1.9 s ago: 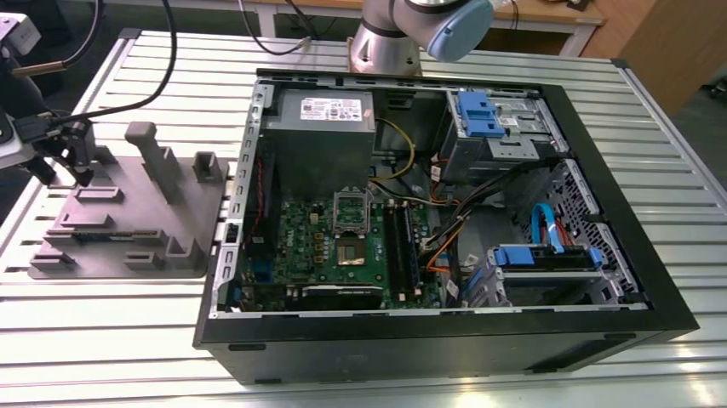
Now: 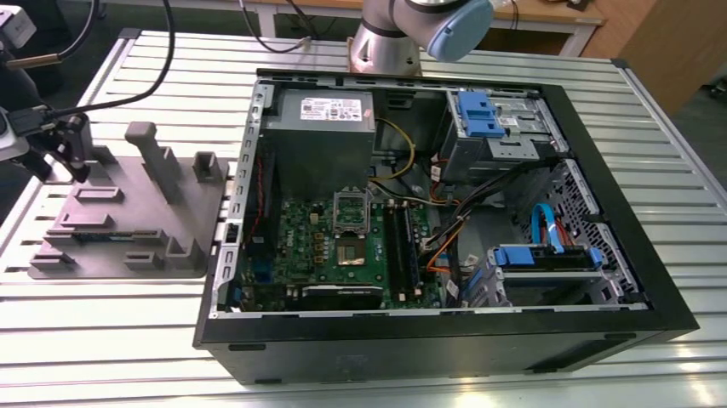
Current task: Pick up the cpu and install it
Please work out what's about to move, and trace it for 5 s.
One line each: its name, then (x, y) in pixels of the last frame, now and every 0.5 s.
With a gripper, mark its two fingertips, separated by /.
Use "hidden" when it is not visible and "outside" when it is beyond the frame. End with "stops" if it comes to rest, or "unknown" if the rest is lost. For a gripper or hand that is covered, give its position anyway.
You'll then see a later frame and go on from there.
small square CPU chip: (59, 182) (58, 181) (57, 180) (57, 179) (56, 178) (55, 177) (53, 176) (52, 175) (50, 173) stops
gripper: (87, 187)/(57, 187) (87, 185)/(56, 186) (86, 185)/(55, 185) (85, 184)/(54, 184) (85, 183)/(54, 183) (84, 182)/(53, 182) (82, 181)/(51, 181) (81, 179)/(49, 179) (80, 177)/(48, 177) stops

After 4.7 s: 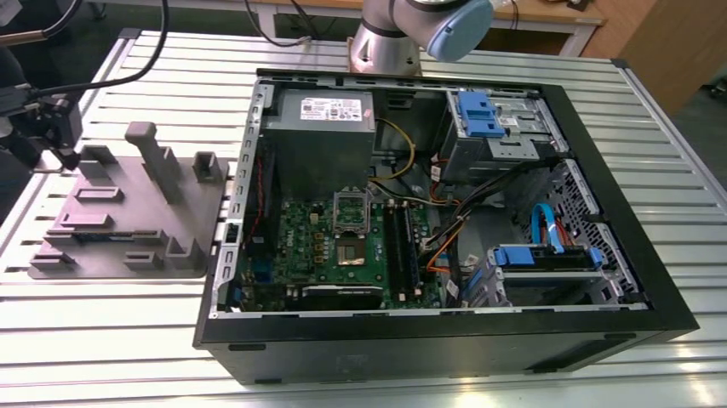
small square CPU chip: (48, 170) (46, 168) (44, 167) (41, 165) (39, 162) (37, 160) (35, 157) (33, 156) (31, 154) (29, 151) (27, 149)
gripper: (78, 175)/(46, 175) (76, 173)/(44, 173) (75, 172)/(43, 172) (73, 170)/(41, 170) (71, 168)/(39, 168) (70, 165)/(37, 165) (68, 163)/(35, 163) (66, 161)/(33, 161) (64, 159)/(31, 159) (62, 157)/(29, 157) (61, 155)/(27, 155)

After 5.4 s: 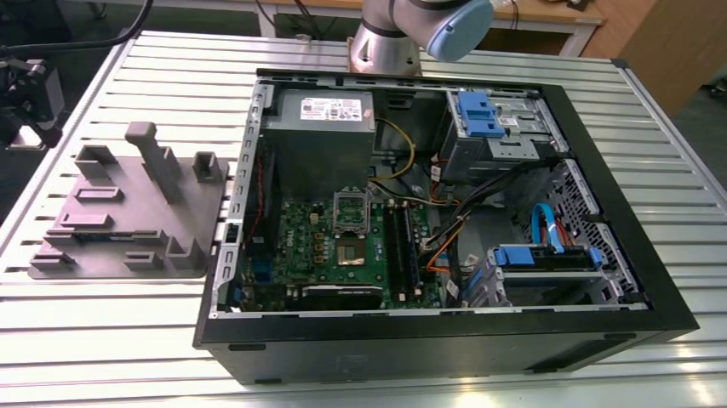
small square CPU chip: (25, 147) (22, 144) (19, 141) (17, 138) (14, 134) (12, 132) (10, 130) (10, 130) (11, 130) (17, 131) (27, 131)
gripper: (59, 153)/(25, 153) (56, 150)/(22, 150) (54, 147)/(19, 147) (52, 144)/(17, 144) (49, 141)/(14, 141) (47, 138)/(11, 138) (46, 137)/(10, 137) (46, 137)/(10, 136) (46, 137)/(10, 136) (50, 137)/(14, 136) (60, 137)/(25, 136)

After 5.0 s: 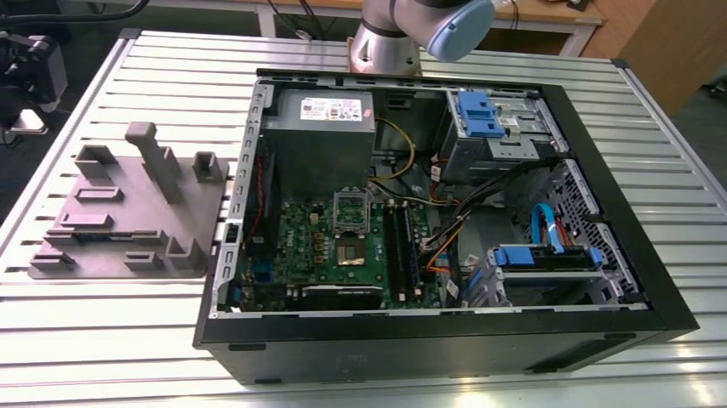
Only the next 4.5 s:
small square CPU chip: (27, 131) (31, 131) (34, 131) (34, 131) (37, 131) (39, 131) (42, 131) (46, 131) (51, 131) (54, 131)
gripper: (60, 137)/(25, 136) (65, 137)/(29, 136) (67, 137)/(31, 137) (67, 137)/(31, 136) (69, 137)/(33, 136) (71, 137)/(36, 136) (75, 137)/(39, 136) (80, 137)/(44, 136) (84, 137)/(48, 136) (87, 137)/(52, 136)

